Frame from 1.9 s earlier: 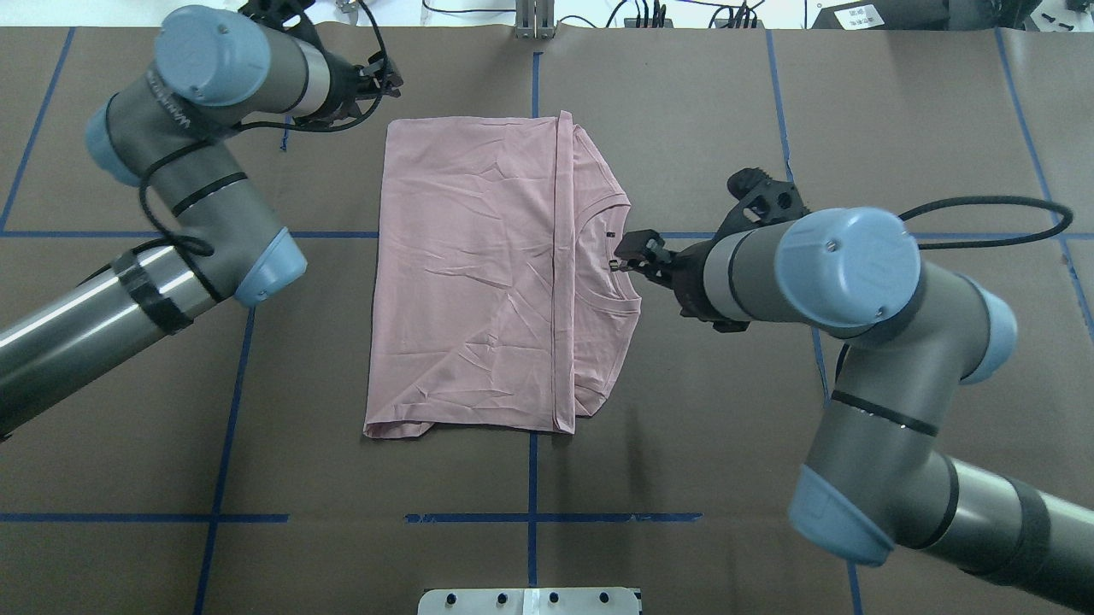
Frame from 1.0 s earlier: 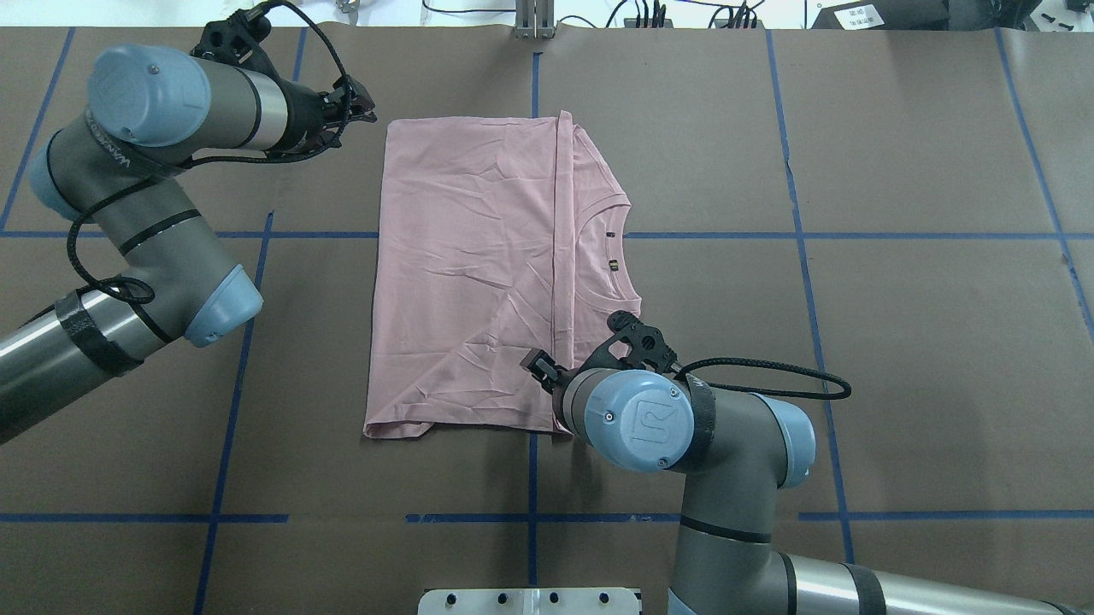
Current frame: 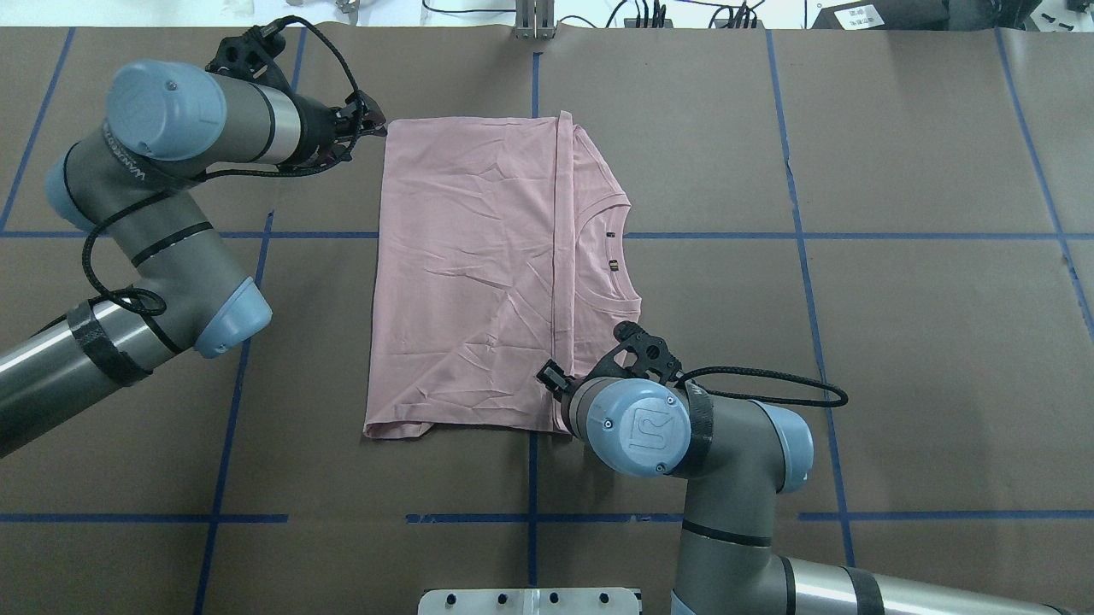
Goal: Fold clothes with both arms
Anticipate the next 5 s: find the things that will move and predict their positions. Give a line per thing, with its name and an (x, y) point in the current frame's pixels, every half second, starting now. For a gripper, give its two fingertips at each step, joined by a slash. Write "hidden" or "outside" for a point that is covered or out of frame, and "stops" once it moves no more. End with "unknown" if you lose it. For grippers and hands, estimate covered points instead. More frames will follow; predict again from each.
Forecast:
robot's left gripper: (350, 153)/(383, 130) (351, 153)/(383, 130) (357, 165)/(388, 143) (365, 304)/(399, 282) (373, 409)/(407, 388) (368, 427)/(402, 407) (364, 429)/(398, 409) (366, 436)/(398, 417) (372, 447)/(399, 431) (388, 441)/(388, 441) (386, 439)/(386, 438)
robot's right gripper: (554, 383)/(595, 418) (562, 392)/(577, 406) (564, 397)/(565, 398) (569, 391)/(570, 392) (575, 397)/(576, 399) (574, 399)/(575, 400) (574, 398)/(575, 399) (572, 398)/(573, 399) (571, 398)/(572, 399) (571, 398)/(573, 399) (586, 398)/(587, 399)

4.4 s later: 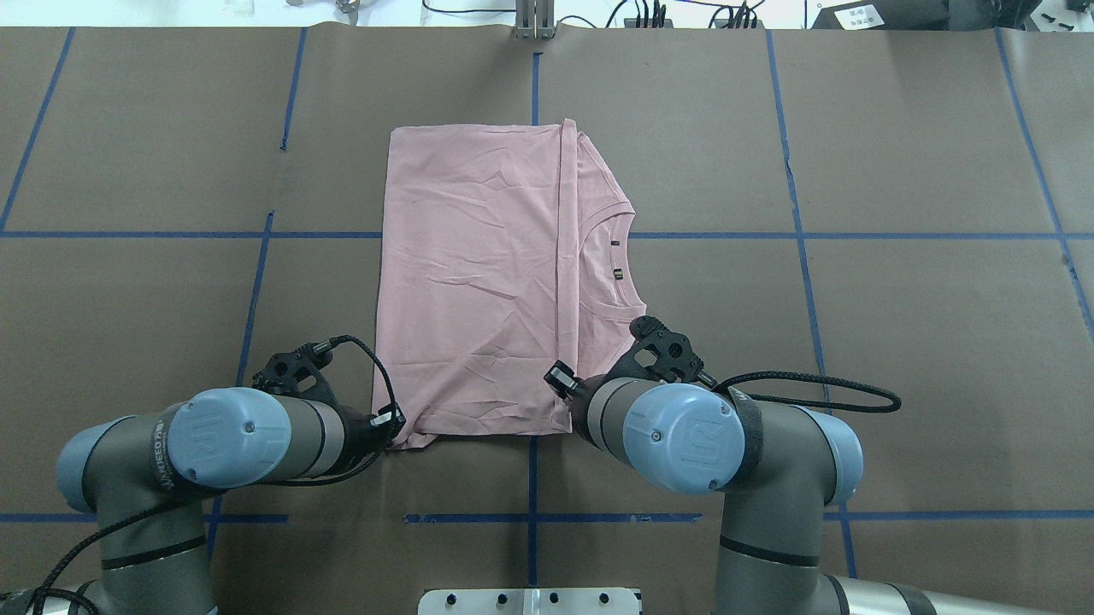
pink shirt: (499, 280) (504, 288) (509, 295) (514, 302) (513, 289) (520, 265) (511, 251) (511, 250) (512, 246) stops
robot's left gripper: (382, 444)/(393, 438) (387, 439)/(388, 438) (386, 437)/(387, 437) (389, 441)/(390, 440) (406, 363)/(406, 362) (403, 240)/(404, 240) (391, 192)/(392, 192) (392, 182)/(393, 182) (329, 127)/(350, 120) (234, 116)/(289, 108) outside/(18, 68)
robot's right gripper: (571, 398)/(572, 399) (581, 397)/(582, 398) (599, 401)/(601, 402) (598, 400)/(599, 401) (599, 319)/(600, 321) (579, 198)/(580, 199) (571, 158)/(572, 159) (572, 157)/(572, 159) (609, 82)/(637, 109) (718, 44)/(768, 77) (959, 33)/(1024, 39)

